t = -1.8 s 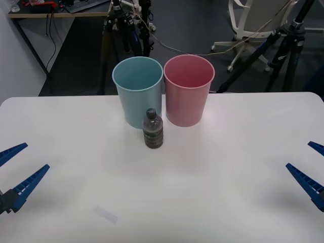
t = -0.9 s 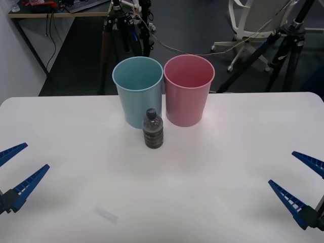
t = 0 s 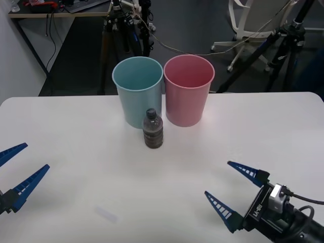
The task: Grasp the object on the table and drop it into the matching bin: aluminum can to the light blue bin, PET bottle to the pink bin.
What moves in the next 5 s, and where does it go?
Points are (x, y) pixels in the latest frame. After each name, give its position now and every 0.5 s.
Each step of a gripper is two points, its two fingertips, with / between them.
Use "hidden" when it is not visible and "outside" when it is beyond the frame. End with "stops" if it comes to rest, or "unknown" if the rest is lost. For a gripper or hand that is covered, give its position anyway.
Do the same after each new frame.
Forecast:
robot's right gripper: (207, 192)/(228, 165) (184, 186)/(204, 159) (176, 168)/(198, 146) (160, 162)/(184, 142) (149, 161)/(172, 141) (148, 152)/(171, 134) (144, 145)/(167, 128) (139, 141)/(162, 125) (139, 137)/(162, 122) (144, 133)/(158, 124) (148, 130)/(152, 127)

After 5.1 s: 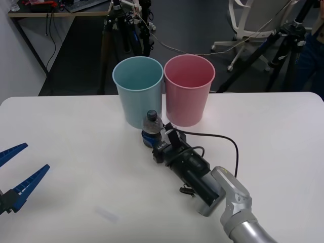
PET bottle with black cap: (152, 130) (171, 142) (190, 155) (222, 158) (248, 146) (266, 113) (283, 74) (283, 56) (266, 39) (240, 28) (222, 24)
robot's right gripper: (148, 130)/(152, 127) (152, 142)/(156, 139) (179, 159)/(183, 155) (219, 158)/(223, 155) (243, 147)/(247, 144) (256, 115)/(261, 111) (272, 76)/(277, 73) (269, 61)/(273, 59) (256, 38)/(260, 36) (227, 24)/(232, 23) (203, 18)/(208, 17)

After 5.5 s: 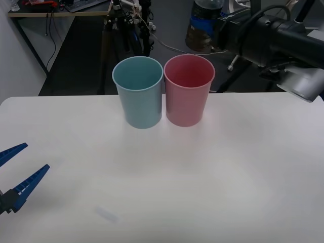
PET bottle with black cap: (205, 20) (196, 24) (190, 29) (183, 84) (186, 95) hidden hidden hidden hidden hidden hidden
robot's right gripper: (198, 19)/(203, 17) (189, 26)/(194, 24) (183, 33)/(188, 30) (173, 37)/(193, 26) (169, 37)/(197, 23) (169, 35)/(197, 22) (184, 36)/(213, 21) (207, 44)/(236, 27) (224, 62)/(250, 50) (236, 86)/(260, 72) (252, 116)/(275, 100)

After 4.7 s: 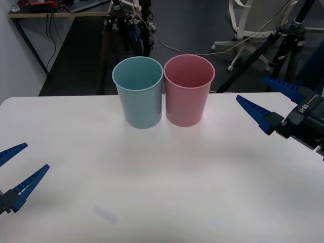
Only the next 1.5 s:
robot's right gripper: (240, 97)/(264, 81) (261, 123)/(285, 108) (281, 144)/(308, 132) (277, 167)/(302, 151)

